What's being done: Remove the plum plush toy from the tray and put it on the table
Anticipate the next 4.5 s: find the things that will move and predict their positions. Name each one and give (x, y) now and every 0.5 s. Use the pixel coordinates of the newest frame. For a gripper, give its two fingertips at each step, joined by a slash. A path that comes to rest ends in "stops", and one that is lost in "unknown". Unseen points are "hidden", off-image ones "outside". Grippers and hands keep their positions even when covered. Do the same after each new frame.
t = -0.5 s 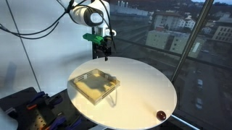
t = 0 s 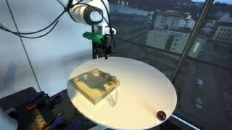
gripper: (106, 59)/(97, 55) (105, 54)/(96, 50) (102, 50)/(93, 46) (101, 46)/(92, 43) (98, 44)/(89, 40) (95, 42)/(86, 39) (92, 40)/(82, 37) (90, 38)/(80, 35) stops

